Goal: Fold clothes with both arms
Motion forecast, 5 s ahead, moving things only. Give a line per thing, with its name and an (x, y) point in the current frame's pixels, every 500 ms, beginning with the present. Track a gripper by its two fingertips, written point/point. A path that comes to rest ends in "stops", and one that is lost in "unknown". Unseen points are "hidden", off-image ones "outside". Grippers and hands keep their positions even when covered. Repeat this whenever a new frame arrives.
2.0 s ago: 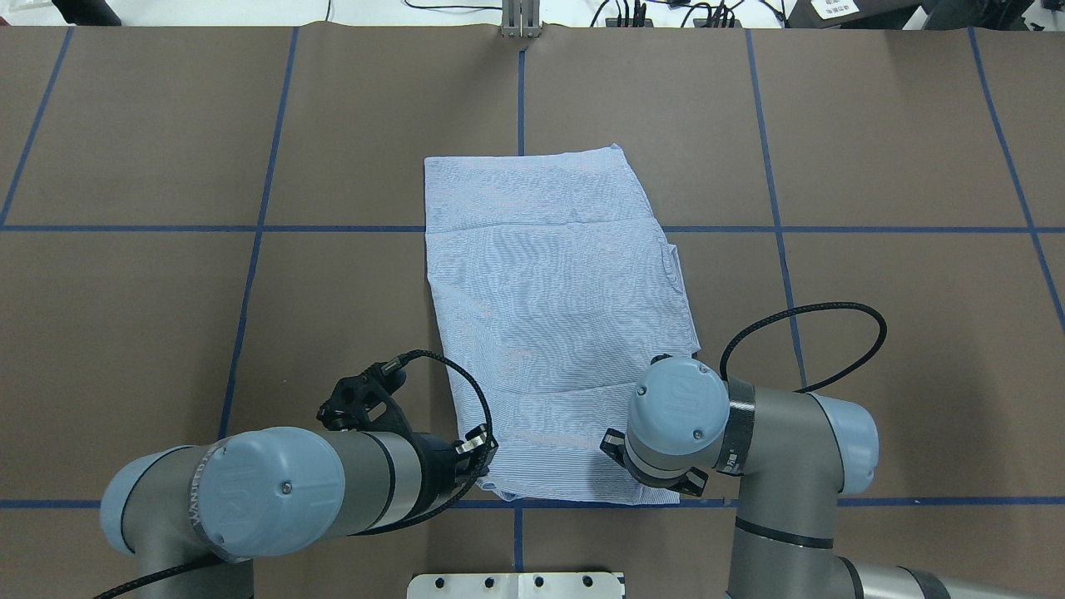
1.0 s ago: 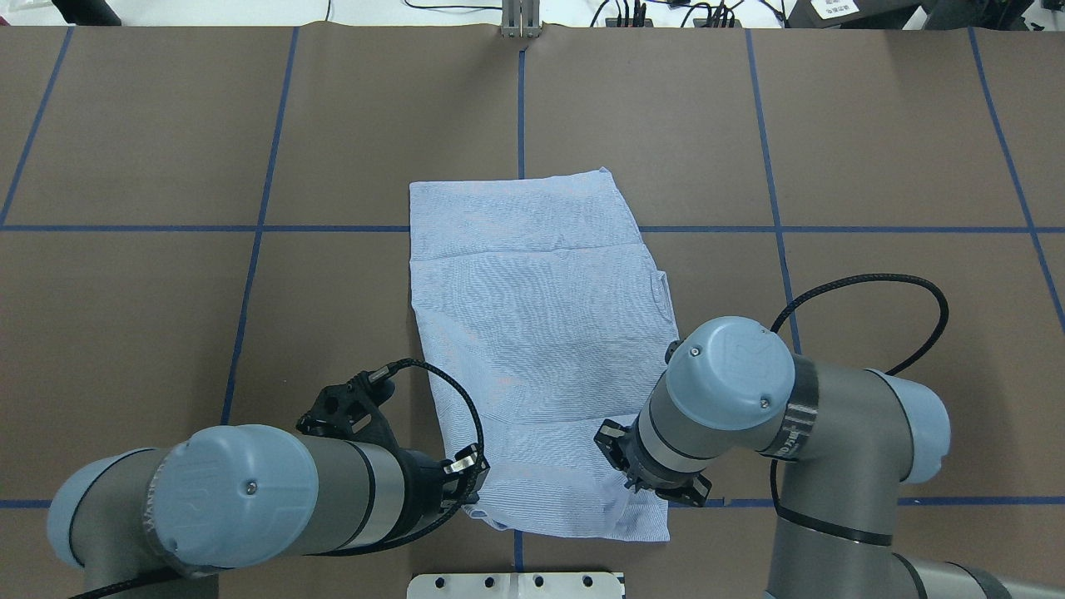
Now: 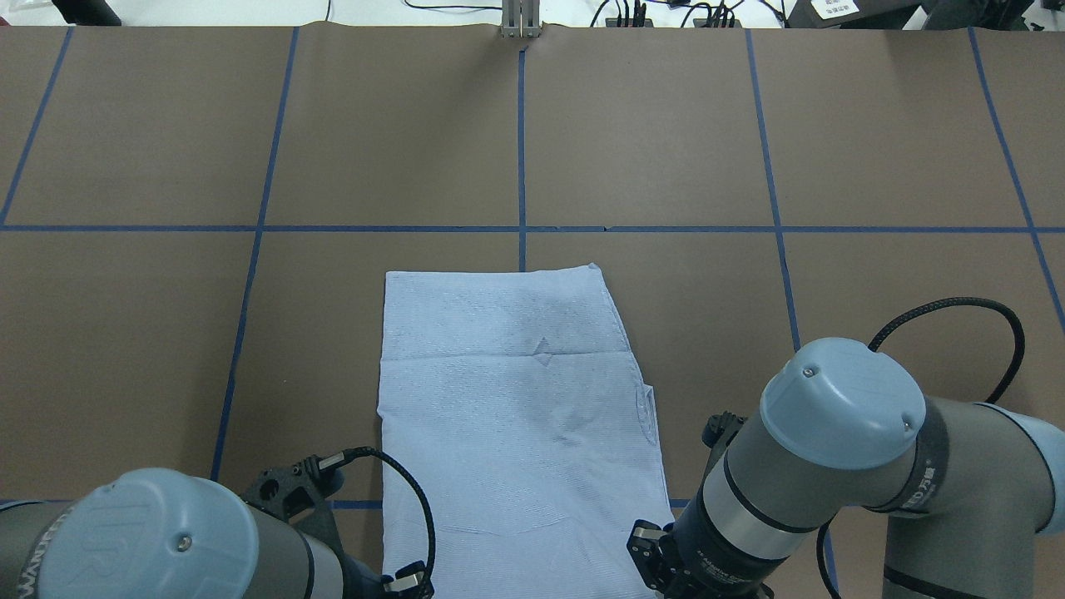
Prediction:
light blue striped shirt: (517, 463) (510, 472) (506, 443) (507, 409) (508, 399) (507, 391) (503, 382) stops
robot's left gripper: outside outside (378, 492)/(380, 491) (369, 389)/(370, 388) (378, 332)/(379, 332) (390, 313)/(391, 312) (385, 292)/(386, 292) (372, 284)/(404, 265) (348, 277)/(404, 243) (314, 281)/(374, 249) (238, 279)/(305, 254)
robot's right gripper: outside outside (644, 507)/(645, 508) (617, 376)/(618, 377) (601, 303)/(603, 304) (588, 281)/(589, 281) (588, 272)/(590, 273) (570, 251)/(611, 278) (564, 240)/(619, 273) (540, 266)/(602, 297) (484, 350)/(553, 355)

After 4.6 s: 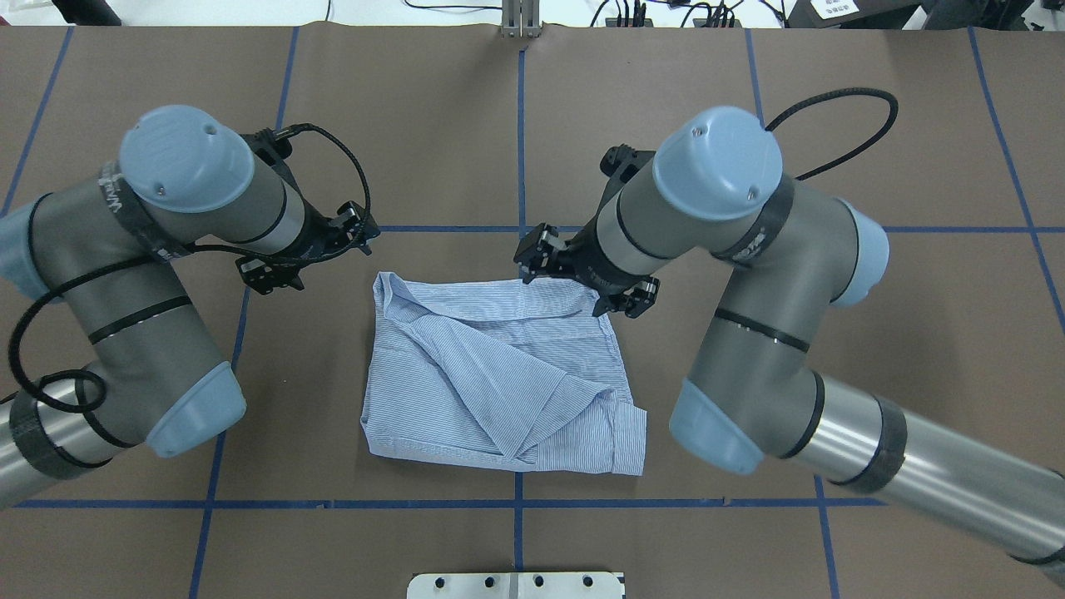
light blue striped shirt: (498, 376) (498, 376) (498, 376) (498, 376) (498, 376) (498, 376) (498, 376) (498, 376) (498, 375) (498, 368) (501, 355)
robot's left gripper: (304, 281)/(365, 250) (229, 278)/(296, 254) (206, 275)/(274, 253) (201, 273)/(270, 250) (197, 272)/(265, 249) (195, 271)/(264, 248) (195, 271)/(264, 247) (193, 268)/(262, 244) (192, 258)/(261, 233) (200, 249)/(270, 224) (203, 247)/(272, 222)
robot's right gripper: (532, 277)/(595, 306) (479, 361)/(548, 361) (486, 424)/(533, 394) (496, 436)/(529, 407) (496, 444)/(527, 415) (499, 442)/(523, 419) (509, 430)/(509, 430) (519, 381)/(519, 381) (530, 309)/(530, 309) (550, 255)/(550, 255) (559, 246)/(559, 246)

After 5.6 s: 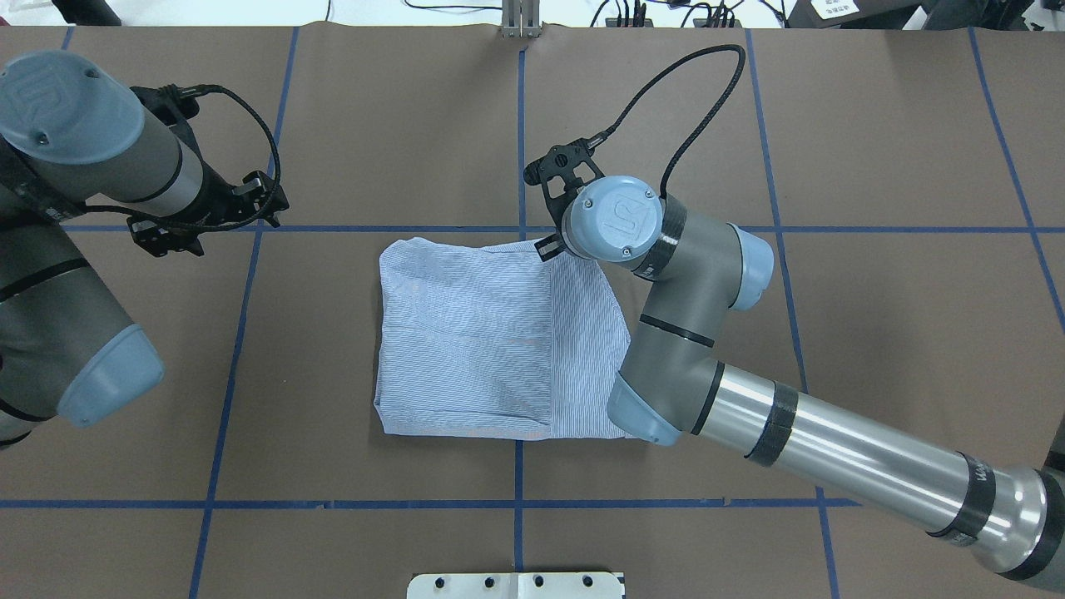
robot's left gripper: (203, 247)/(273, 222) (204, 238)/(274, 214) (169, 197)/(245, 186) (49, 147)/(130, 155) outside outside outside outside outside stops
robot's right gripper: (572, 235)/(573, 234) (585, 214)/(614, 202) (683, 157)/(740, 145) (848, 136)/(910, 116) (985, 152)/(1051, 132) (1061, 174)/outside outside outside outside outside outside

